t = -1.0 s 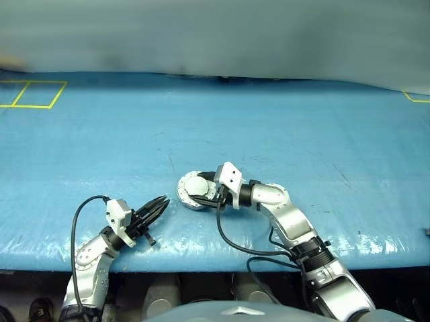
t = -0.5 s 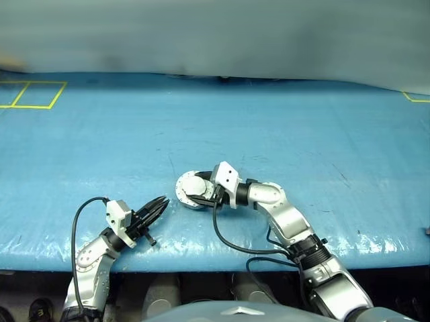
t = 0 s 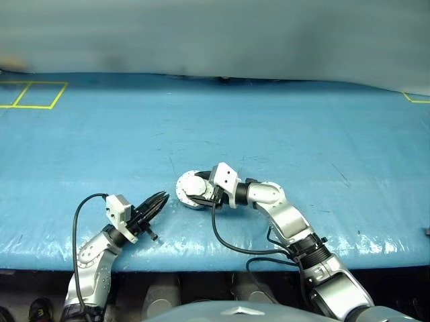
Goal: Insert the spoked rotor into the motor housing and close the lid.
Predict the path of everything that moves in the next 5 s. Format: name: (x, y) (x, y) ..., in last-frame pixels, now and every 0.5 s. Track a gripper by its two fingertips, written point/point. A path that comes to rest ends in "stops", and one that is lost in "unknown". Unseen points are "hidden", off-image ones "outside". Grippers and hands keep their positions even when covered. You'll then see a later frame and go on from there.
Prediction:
round silver lid: (195, 187) (196, 187) (197, 187) (197, 187) (196, 187) (193, 186) (194, 180) (200, 160) (187, 161) (183, 163) (166, 158)
round silver motor housing: (195, 191) (196, 191) (197, 191) (197, 191) (197, 191) (193, 190) (194, 184) (200, 163) (188, 164) (184, 165) (166, 160)
left gripper: (166, 191)/(169, 195) (172, 190)/(175, 193) (178, 190)/(181, 192) (181, 189)/(183, 192) (181, 189)/(183, 192) (180, 190)/(182, 193) (168, 177)/(171, 177) (168, 171)/(172, 165) (177, 170)/(180, 161) (182, 168)/(184, 161) (168, 161)/(167, 155)
right gripper: (186, 195)/(194, 174) (187, 196)/(197, 174) (188, 197)/(199, 173) (194, 190)/(205, 175) (208, 188)/(209, 193) (205, 188)/(207, 193) (207, 182)/(208, 188) (213, 164)/(215, 170) (203, 164)/(205, 171) (200, 165)/(202, 171) (200, 162)/(204, 170)

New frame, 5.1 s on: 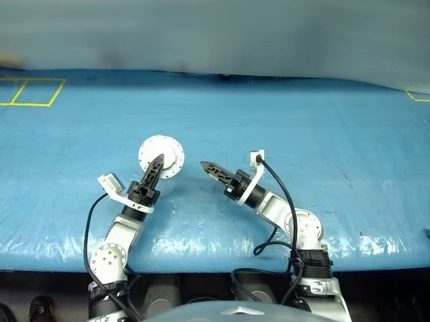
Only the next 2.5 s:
round silver lid: (161, 156) (171, 124) (173, 129) stops
round silver motor housing: (162, 158) (172, 127) (173, 133) stops
left gripper: (164, 160)/(163, 154) (174, 127)/(174, 119) (169, 131)/(177, 121) (127, 156)/(145, 146) (176, 153)/(197, 170) (183, 157)/(202, 176)
right gripper: (200, 162)/(205, 170) (206, 157)/(212, 167) (214, 156)/(218, 167) (216, 156)/(228, 156) (242, 176)/(257, 159) (243, 171)/(262, 156)

